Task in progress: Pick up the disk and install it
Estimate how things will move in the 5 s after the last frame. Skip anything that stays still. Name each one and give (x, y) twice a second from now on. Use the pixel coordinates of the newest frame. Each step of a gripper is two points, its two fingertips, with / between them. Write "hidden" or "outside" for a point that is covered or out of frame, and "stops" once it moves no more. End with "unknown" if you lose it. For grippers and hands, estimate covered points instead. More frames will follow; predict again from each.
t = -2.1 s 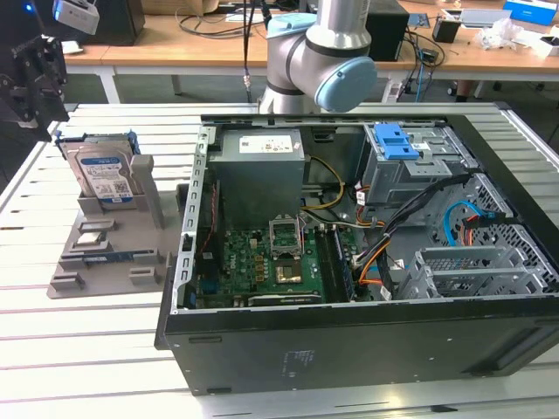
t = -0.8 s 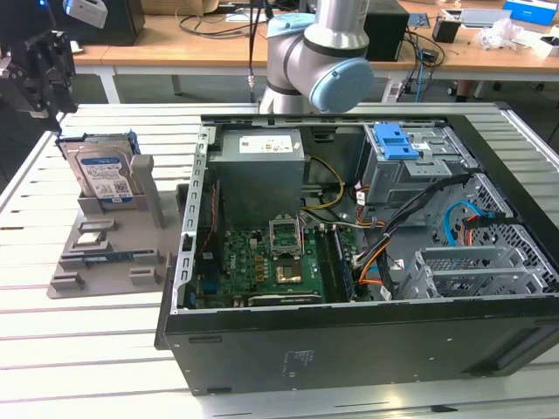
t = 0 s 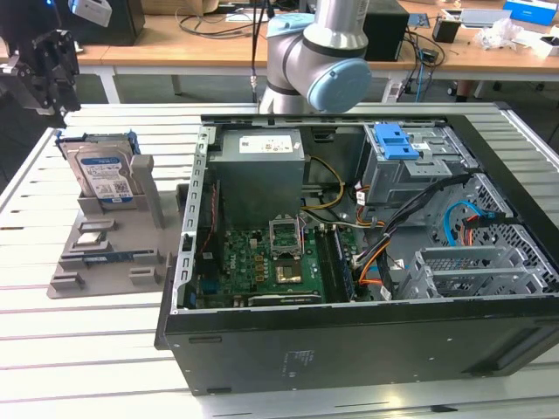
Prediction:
hard disk in blue caddy: (106, 171) (106, 171) (106, 171) (106, 171) (106, 171) (106, 171) (106, 171) (105, 168) (103, 162) (102, 159) (101, 156)
gripper: (74, 111)/(61, 128) (77, 116)/(66, 133) (80, 121)/(70, 138) (86, 139)/(79, 156) (93, 152)/(87, 170) (93, 153)/(87, 170) (92, 157)/(88, 168) (92, 156)/(88, 167) (89, 149)/(85, 160) (88, 146)/(84, 156) (86, 140)/(81, 151)

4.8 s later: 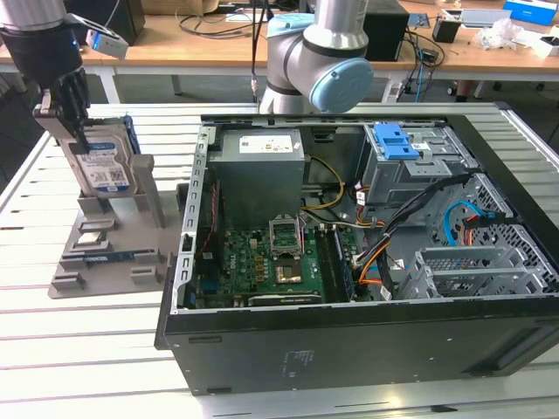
hard disk in blue caddy: (101, 157) (100, 154) (99, 150) (97, 147) (96, 144) (96, 141) (95, 138) (93, 132) (90, 124) (88, 117) (86, 112)
gripper: (87, 143)/(82, 154) (84, 137)/(80, 148) (83, 134)/(79, 145) (82, 131)/(77, 141) (81, 128)/(76, 138) (79, 124)/(74, 134) (78, 121)/(73, 131) (76, 115)/(71, 125) (72, 106)/(67, 116) (70, 100)/(65, 110) (67, 92)/(61, 102)

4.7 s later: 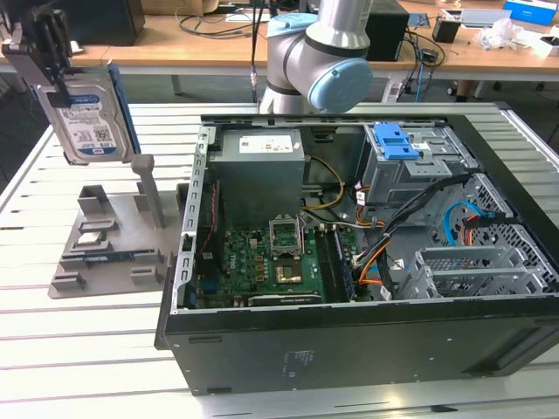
hard disk in blue caddy: (87, 115) (86, 109) (84, 102) (81, 95) (78, 87) (75, 79) (73, 71) (68, 61) (64, 51) (61, 39) (58, 31)
gripper: (69, 98)/(64, 108) (66, 90)/(60, 100) (63, 83)/(57, 93) (60, 75)/(54, 84) (57, 67)/(50, 76) (54, 60)/(48, 70) (50, 51)/(44, 60) (46, 40)/(39, 49) (42, 30)/(35, 38) (37, 18)/(30, 26) (32, 4)/(23, 11)

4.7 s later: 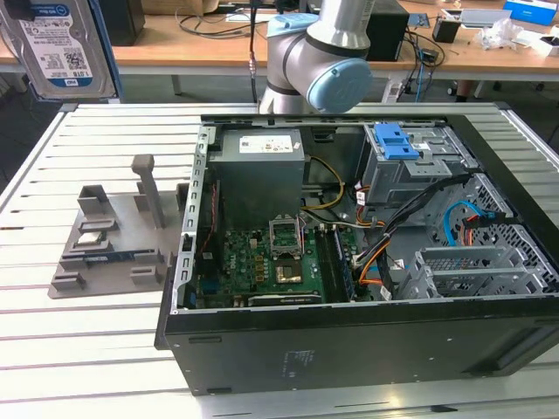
hard disk in blue caddy: (59, 35) (58, 29) (56, 23) (55, 17) (70, 17) (84, 17) (99, 17) (114, 17) (129, 17) (144, 17) (160, 17)
gripper: (34, 10)/(26, 18) outside/(21, 6) outside outside outside outside outside outside outside outside/(120, 0) outside/(142, 0)

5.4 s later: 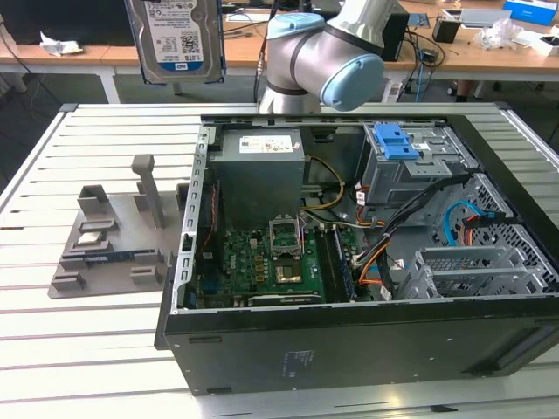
hard disk in blue caddy: (176, 17) (199, 17) (219, 17) (237, 17) (257, 17) (276, 17) (294, 18) (305, 22) (316, 26) (325, 29) (332, 31)
gripper: outside/(158, 1) outside/(186, 1) outside/(201, 1) outside/(221, 2) outside/(242, 2) outside/(260, 3) outside/(284, 3) outside/(296, 6) (301, 2)/(306, 9) (309, 3)/(314, 11) (317, 5)/(322, 13)

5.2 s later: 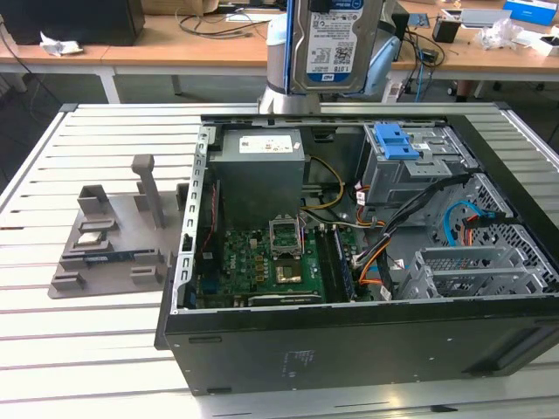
hard disk in blue caddy: (335, 32) (340, 34) (347, 35) (355, 37) (361, 38) (368, 39) (374, 41) (382, 43) (390, 44) (399, 47) (407, 49)
gripper: (319, 5)/(325, 13) (326, 7)/(331, 14) (332, 8)/(338, 16) (339, 9)/(345, 17) (346, 10)/(353, 18) (353, 11)/(360, 19) (360, 13)/(368, 21) (368, 14)/(376, 23) (375, 16)/(383, 24) (380, 17)/(389, 25) (390, 19)/(399, 27)

